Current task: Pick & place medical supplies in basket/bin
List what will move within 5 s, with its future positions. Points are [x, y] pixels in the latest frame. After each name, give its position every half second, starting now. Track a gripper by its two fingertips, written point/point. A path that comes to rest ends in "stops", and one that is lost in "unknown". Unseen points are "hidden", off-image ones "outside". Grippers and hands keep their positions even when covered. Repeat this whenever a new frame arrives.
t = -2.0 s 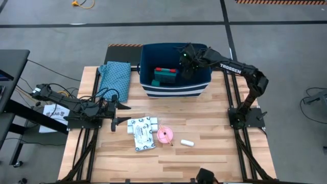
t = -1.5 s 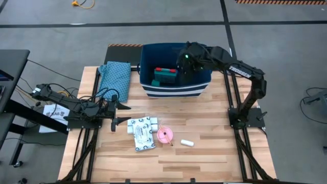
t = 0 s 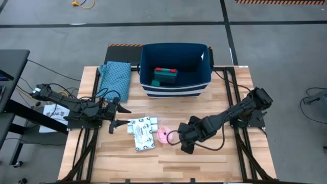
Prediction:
small white bandage roll: hidden [187, 143] hidden hidden hidden hidden [163, 72] [158, 60] hidden hidden [167, 85]
robot's right gripper: [183, 141]/[186, 132] [185, 147]/[188, 138] [185, 150]/[188, 141] [183, 145]/[185, 141] [183, 145]/[184, 143] [176, 112]/[177, 110] [158, 66]/[159, 64] [157, 69]/[157, 68] [159, 78]/[160, 77] [160, 81]/[161, 76] [162, 78]/[165, 70]

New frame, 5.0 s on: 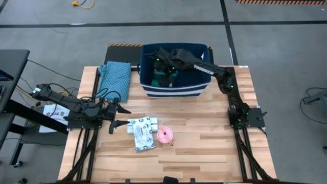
robot's right gripper: [162, 78]/[165, 70] [172, 62]/[176, 53] [174, 82]/[177, 73] [161, 112]/[163, 102] [162, 134]/[162, 125] [159, 135]/[160, 126] [160, 131]/[162, 122] stops

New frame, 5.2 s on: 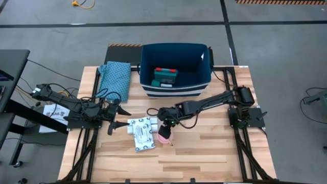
clear jar with pink lid and strap: [165, 135] [165, 135] [165, 135] [165, 135] [165, 135] [163, 131] [168, 129] [167, 116] [185, 93] [188, 78] [171, 68]
robot's left gripper: [131, 115]/[130, 124] [131, 115]/[130, 124] [131, 115]/[130, 124] [131, 115]/[130, 124] [131, 116]/[130, 124] [131, 116]/[130, 124] [131, 116]/[130, 124] [131, 116]/[130, 124] [131, 116]/[130, 124] [131, 110]/[131, 118] [130, 103]/[132, 111]
robot's right gripper: [160, 131]/[163, 124] [158, 132]/[161, 125] [159, 127]/[160, 126] [162, 127]/[162, 127] [161, 122]/[161, 122] [161, 119]/[161, 119] [164, 113]/[164, 113] [163, 95]/[163, 95] [184, 59]/[184, 59] [197, 26]/[197, 26] [183, 39]/[183, 39]

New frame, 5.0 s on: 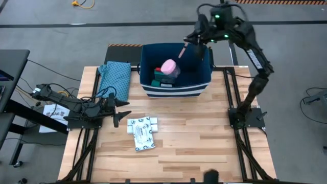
clear jar with pink lid and strap: [171, 68] [186, 75] [187, 73] [191, 75] hidden [191, 75] stops
robot's left gripper: [130, 103]/[132, 111] [129, 102]/[132, 110] [130, 102]/[132, 110] [130, 105]/[132, 113] [131, 114]/[130, 122] [131, 117]/[130, 124] [131, 118]/[132, 124] [132, 124]/[131, 128] [131, 126]/[130, 131] [132, 122]/[131, 127] [135, 114]/[134, 120]
robot's right gripper: [183, 39]/[183, 39] [179, 53]/[179, 53] [172, 59]/[173, 54] [160, 79]/[160, 71] [157, 87]/[162, 81] [161, 117]/[166, 114] [153, 121]/[158, 118] [149, 124]/[155, 119] [150, 134]/[153, 127] [151, 137]/[154, 131] [153, 134]/[153, 134]

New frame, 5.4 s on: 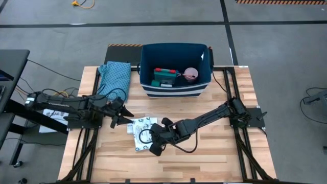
robot's right gripper: [153, 137]/[153, 137] [153, 138]/[153, 138] [151, 146]/[151, 146] [165, 158]/[165, 158] [153, 163]/[153, 163] [148, 156]/[148, 156] [147, 152]/[147, 152] stops

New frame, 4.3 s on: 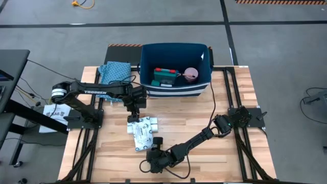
white packet with blue pattern: [143, 134] [143, 134] [145, 136] [144, 136] [144, 136] [143, 136] [141, 137] [144, 126] [152, 100] [160, 73] [163, 75]
robot's left gripper: [139, 113]/[139, 122] [139, 113]/[139, 121] [140, 116]/[140, 124] [140, 118]/[140, 126] [140, 124]/[139, 132] [139, 125]/[138, 129] [138, 125]/[137, 129] [137, 124]/[137, 128] [142, 115]/[142, 120] [145, 68]/[147, 72] [151, 54]/[154, 58]
robot's right gripper: [147, 152]/[147, 152] [147, 152]/[147, 152] [147, 152]/[147, 152] [145, 149]/[145, 149] [146, 149]/[146, 149] [145, 149]/[145, 149] [146, 149]/[146, 149] [150, 158]/[150, 158] [169, 163]/[169, 163] [176, 156]/[176, 156] [180, 138]/[180, 138]

